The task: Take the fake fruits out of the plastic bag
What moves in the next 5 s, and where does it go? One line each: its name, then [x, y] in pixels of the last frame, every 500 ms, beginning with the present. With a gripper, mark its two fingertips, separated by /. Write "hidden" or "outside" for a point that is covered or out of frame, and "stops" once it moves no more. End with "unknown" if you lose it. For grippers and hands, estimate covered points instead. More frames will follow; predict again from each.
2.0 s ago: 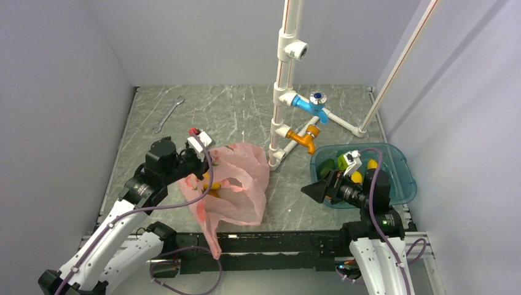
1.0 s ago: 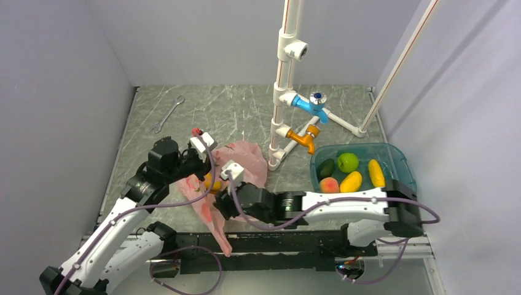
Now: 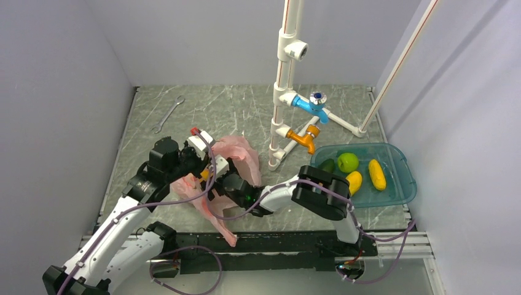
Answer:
yellow fake mango: [205, 174] [208, 175] [210, 179] [204, 180] [203, 177] hidden hidden [198, 180] [199, 186] [200, 192] hidden
robot's left gripper: [215, 157]/[215, 157] [221, 160]/[221, 160] [221, 160]/[221, 160] [214, 156]/[214, 156] [212, 160]/[212, 160] [204, 156]/[220, 163] [197, 181]/[219, 184] [196, 187]/[196, 187] [198, 197]/[198, 197] [201, 197]/[201, 197] [205, 194]/[205, 194]
robot's right gripper: [202, 184]/[219, 169] [206, 202]/[220, 185] [214, 209]/[228, 191] [190, 194]/[204, 176] [200, 202]/[215, 186] [215, 200]/[232, 186] [212, 200]/[229, 187] [204, 192]/[219, 181] [190, 198]/[205, 183] [197, 212]/[210, 195] [203, 200]/[214, 188]

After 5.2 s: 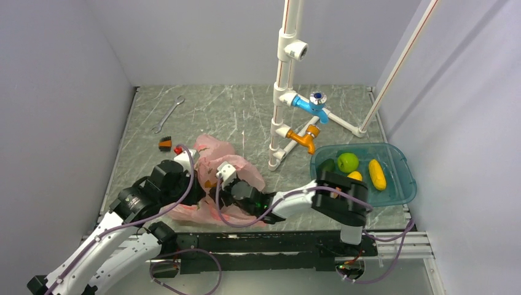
pink plastic bag: [217, 183] [219, 180] [229, 157] [242, 165] [241, 167] [240, 168] [240, 168] [240, 168] [238, 166] stops
brown fake kiwi: [211, 187] [252, 180] [305, 174] hidden [337, 171] hidden [338, 174] stops
yellow fake mango: hidden hidden [216, 166] [229, 167] [227, 169] [227, 170] [227, 170] [227, 170] [222, 167] stops
robot's left gripper: [205, 193]/[205, 193] [207, 184]/[207, 184] [212, 158]/[212, 158] [216, 166]/[216, 166] [216, 168]/[216, 168] [215, 169]/[215, 169] [213, 170]/[213, 170] [213, 170]/[213, 170] [213, 169]/[213, 169] [217, 172]/[217, 172] [218, 168]/[218, 168]
robot's right gripper: [209, 193]/[221, 181] [245, 187]/[258, 178] [302, 177]/[317, 180] [334, 163]/[348, 173] [333, 163]/[352, 178] [306, 172]/[325, 178] [268, 209]/[287, 201] [224, 206]/[239, 192] [218, 182]/[234, 169] [215, 177]/[233, 164] [215, 170]/[233, 155]

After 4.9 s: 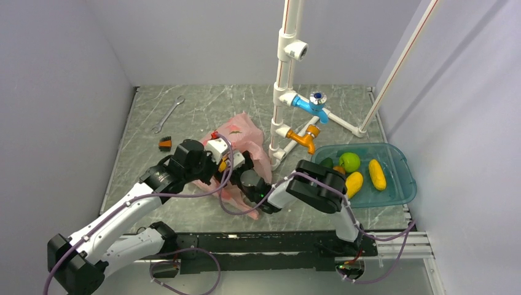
pink plastic bag: [235, 164] [230, 161] [230, 161] [230, 160] [225, 158] stops
yellow fake mango: [223, 165] hidden hidden hidden [224, 167] [259, 170] [300, 172] [328, 171] hidden hidden hidden
white pipe stand with blue and orange taps: [303, 99] [303, 99] [303, 99] [303, 99] [303, 99] [303, 99] [313, 99] stops
robot's left gripper: [218, 169]/[218, 169] [216, 165]/[216, 165] [214, 165]/[214, 165] [212, 164]/[212, 164] [211, 162]/[211, 162] [204, 163]/[204, 163] [196, 156]/[212, 163] [187, 150]/[207, 159] [173, 148]/[196, 155] [169, 149]/[193, 155] [168, 148]/[193, 154]
robot's right gripper: [215, 170]/[234, 156] [211, 167]/[224, 156] [211, 170]/[225, 157] [212, 170]/[224, 158] [217, 171]/[230, 160] [250, 183]/[264, 173] [293, 180]/[310, 181] [319, 178]/[334, 186] [357, 161]/[369, 176] [360, 160]/[376, 179] [357, 148]/[376, 166]

